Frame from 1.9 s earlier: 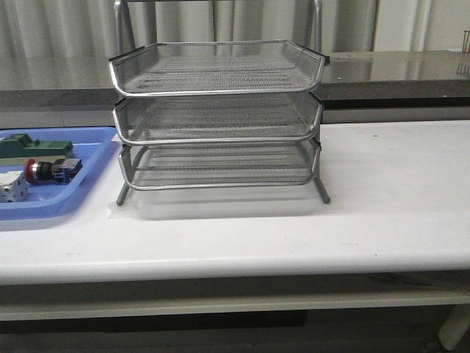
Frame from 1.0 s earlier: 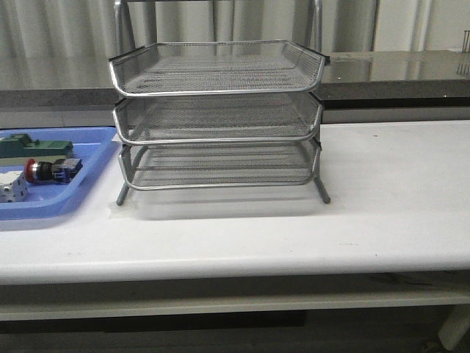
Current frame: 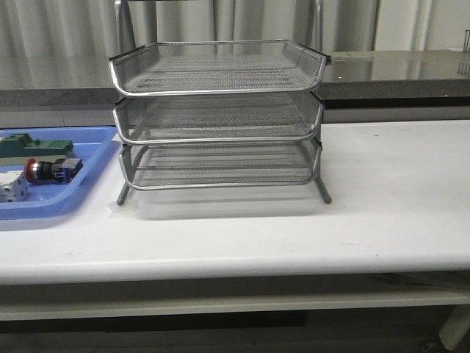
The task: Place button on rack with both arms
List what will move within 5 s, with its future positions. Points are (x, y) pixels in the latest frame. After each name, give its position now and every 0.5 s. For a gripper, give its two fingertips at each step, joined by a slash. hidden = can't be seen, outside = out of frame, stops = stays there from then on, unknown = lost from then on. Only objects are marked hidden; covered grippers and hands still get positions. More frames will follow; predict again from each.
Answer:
silver mesh tray: (218, 118) (218, 118) (218, 118) (218, 118) (218, 118) (218, 119) (217, 119) (216, 123) (214, 130) (212, 137) (212, 142)
robot's right gripper: outside (402, 109)/(404, 111) (357, 102)/(373, 132) (306, 121)/(317, 148) (288, 129)/(298, 154) (280, 131)/(290, 153) (281, 132)/(286, 143) (281, 153)/(285, 164) (283, 178)/(287, 189) (285, 204)/(289, 217) (290, 193)/(304, 225)

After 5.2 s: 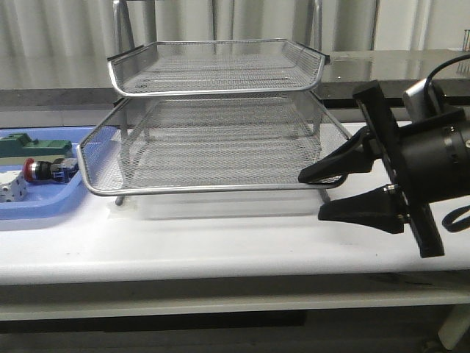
robot's right gripper: (304, 182)/(319, 215) (304, 162)/(317, 196) (312, 157)/(326, 188) (335, 170)/(351, 201) (391, 118)/(413, 145) (468, 77)/outside outside outside outside outside outside

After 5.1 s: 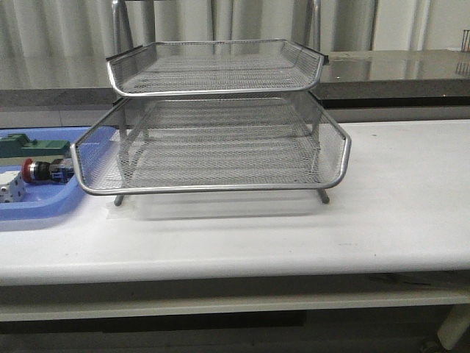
red-capped push button: (53, 171) (53, 171) (53, 171) (53, 171) (53, 171) (53, 171) (53, 171) (53, 166) (52, 161) (52, 156) (33, 62)
robot's left gripper: outside outside outside outside outside (16, 93)/(31, 108) (37, 135)/(47, 151) (47, 158)/(56, 175) (53, 169)/(61, 186) (55, 167)/(60, 177) (28, 68)/(37, 76)

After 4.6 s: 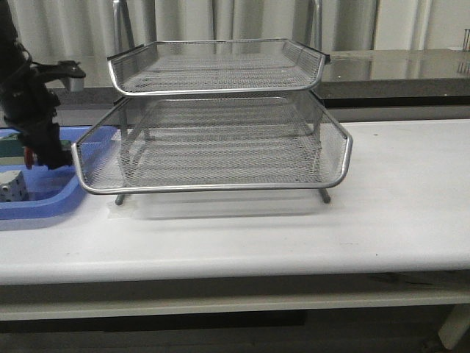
red-capped push button: (52, 155) (29, 38) hidden hidden (173, 93) (184, 126) (192, 136) (199, 144) stops
robot's left gripper: (53, 159)/(57, 168) (18, 35)/(28, 44) outside (151, 6)/(158, 15) (186, 109)/(192, 119) (192, 124)/(201, 138) (186, 91)/(197, 106) outside outside outside outside

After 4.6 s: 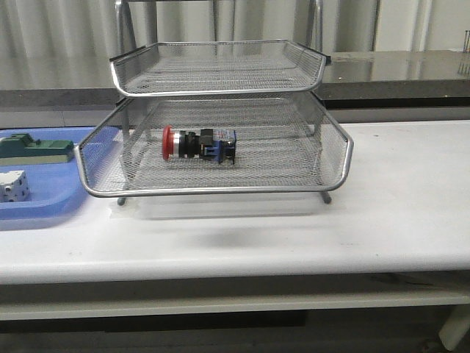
red-capped push button: (199, 144) (199, 144) (199, 144) (199, 144) (199, 144) (199, 144) (199, 144) (199, 144) (202, 130) (204, 120) (205, 117)
silver mesh tray: (214, 145) (214, 145) (214, 145) (214, 145) (214, 145) (214, 145) (214, 145) (214, 145) (216, 132) (217, 122) (217, 120)
robot's right gripper: outside outside outside outside outside (379, 156)/(379, 156) (295, 244)/(295, 244) (278, 231)/(278, 231) (238, 196)/(238, 196) (241, 168)/(241, 168) (241, 165)/(241, 165)

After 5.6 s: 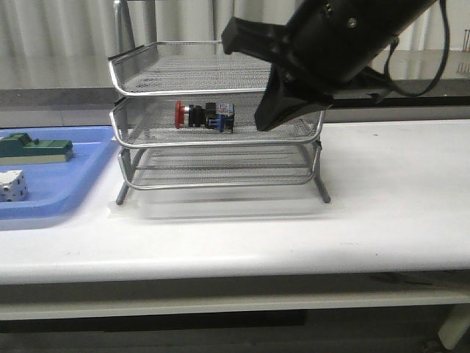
robot's right gripper: (260, 123)/(260, 123) (395, 86)/(395, 86) outside outside outside outside outside outside stops

